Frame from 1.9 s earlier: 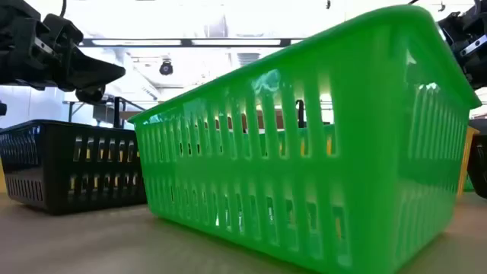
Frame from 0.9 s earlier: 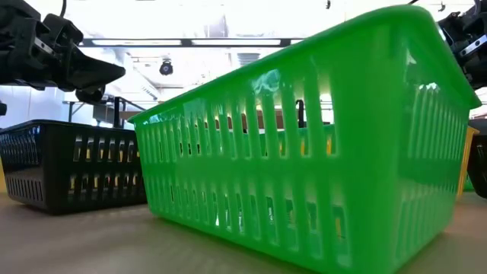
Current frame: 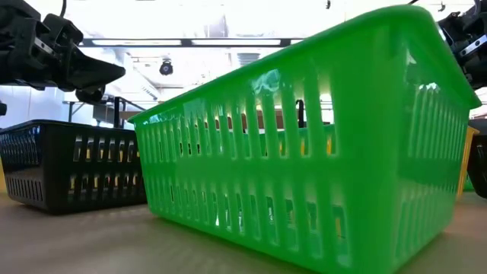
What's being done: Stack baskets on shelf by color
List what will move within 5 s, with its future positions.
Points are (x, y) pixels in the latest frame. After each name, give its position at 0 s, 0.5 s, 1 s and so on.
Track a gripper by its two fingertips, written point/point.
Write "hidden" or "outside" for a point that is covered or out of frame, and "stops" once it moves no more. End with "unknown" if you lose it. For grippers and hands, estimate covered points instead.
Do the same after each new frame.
yellow plastic basket: (384, 161) (384, 161) (384, 161) (384, 161) (384, 161) (375, 155) (312, 104) (249, 64) (267, 89) (274, 99) (274, 99)
robot's right gripper: (383, 104)/(383, 104) (378, 78)/(378, 78) (363, 87)/(361, 90) (355, 91)/(346, 99) (444, 79)/(400, 93) (440, 202)/(416, 195) (295, 63)/(295, 63) (247, 71)/(247, 71) (267, 99)/(267, 99) (273, 80)/(275, 80) (339, 62)/(330, 66)

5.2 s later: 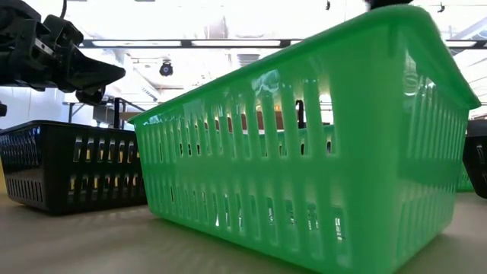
green plastic basket: (306, 146) (274, 151) (268, 152) (279, 99) (278, 34) (231, 73) (224, 89) (227, 100) stops
robot's left gripper: (124, 81)/(124, 81) (124, 81)/(124, 81) (124, 81)/(124, 81) (124, 81)/(124, 81) (124, 80)/(124, 80) (125, 76)/(125, 76) (125, 75)/(125, 75) (125, 77)/(125, 77) (120, 45)/(120, 45) (104, 41)/(104, 41) outside
robot's right gripper: (416, 27)/(376, 49) outside/(410, 172) (407, 83)/(344, 76) (347, 201)/(340, 198) outside (217, 72)/(217, 72) (230, 101)/(230, 101) (230, 91)/(232, 91) (225, 48)/(225, 49) (287, 82)/(286, 83) (279, 114)/(279, 114)

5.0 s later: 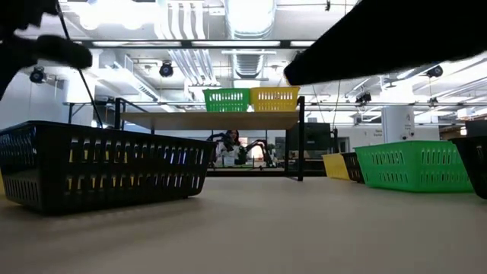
black plastic basket: (103, 166) (103, 166) (103, 155) (122, 90) (154, 45) (164, 91) (172, 99) (173, 100) stops
robot's left gripper: outside (2, 75)/outside (53, 173)/(16, 182) outside (170, 33)/(170, 33) (174, 87)/(174, 87) (182, 95)/(182, 95) (188, 87)/(186, 88) (221, 80)/(222, 81) (221, 95)/(222, 97) (222, 67)/(222, 66)
robot's right gripper: (279, 114)/(279, 114) (277, 128)/(277, 128) (277, 128)/(277, 128) (281, 136)/(281, 136) (281, 138)/(281, 137) (280, 136)/(280, 136) (280, 136)/(280, 136) (280, 136)/(280, 136) (270, 138)/(271, 138) stops

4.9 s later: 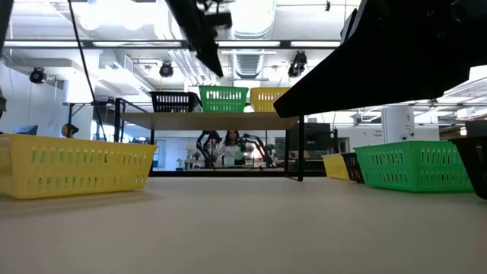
robot's left gripper: (220, 73)/(221, 74) (220, 82)/(220, 82) (218, 82)/(219, 85) (202, 58)/(202, 59) (81, 68)/(68, 61) (60, 60)/(38, 46) outside outside (17, 67)/outside outside outside
robot's right gripper: (271, 138)/(272, 138) (271, 138)/(272, 138) (271, 138)/(272, 138) (274, 141)/(275, 140) (290, 155)/(290, 155) outside outside (421, 110)/(425, 114) (333, 128)/(344, 126) (348, 141)/(353, 135) (363, 156)/(363, 153)

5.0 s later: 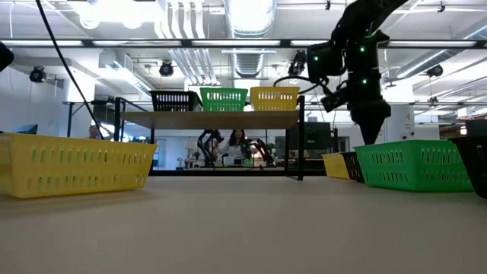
yellow plastic basket: (345, 166) (348, 165) (354, 116) (295, 80) (271, 75) (276, 88) (274, 97) stops
yellow plastic basket: (73, 165) (73, 165) (73, 165) (73, 165) (73, 165) (73, 165) (73, 165) (73, 165) (73, 165) (76, 165) (87, 165)
robot's left gripper: outside outside outside (13, 79)/outside (12, 74)/outside (12, 75)/outside (17, 45)/outside (15, 18)/outside (26, 105)/(12, 105) (88, 143)/(87, 145) (141, 133)/(140, 127)
robot's right gripper: (363, 156)/(363, 153) (353, 167)/(353, 166) (339, 109)/(340, 109) (279, 43)/(279, 43) (264, 70)/(264, 70) (271, 82)/(271, 81) (274, 55)/(276, 54) (260, 64)/(260, 64) (290, 111)/(288, 109) (266, 117)/(266, 114) (268, 115)/(267, 113)

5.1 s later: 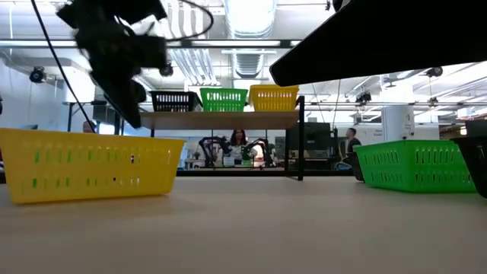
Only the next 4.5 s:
robot's left gripper: (138, 125)/(135, 119) (32, 129)/(18, 125) (49, 137)/(30, 135) (66, 143)/(51, 143) (93, 140)/(86, 142) (110, 125)/(107, 125) (103, 142)/(102, 144) (114, 142)/(115, 143) (102, 153)/(102, 155) (79, 137)/(79, 137)
robot's right gripper: (267, 114)/(267, 112) (268, 116)/(268, 114) (270, 119)/(269, 117) (272, 123)/(271, 120) (272, 124)/(271, 122) (274, 128)/(273, 125) stops

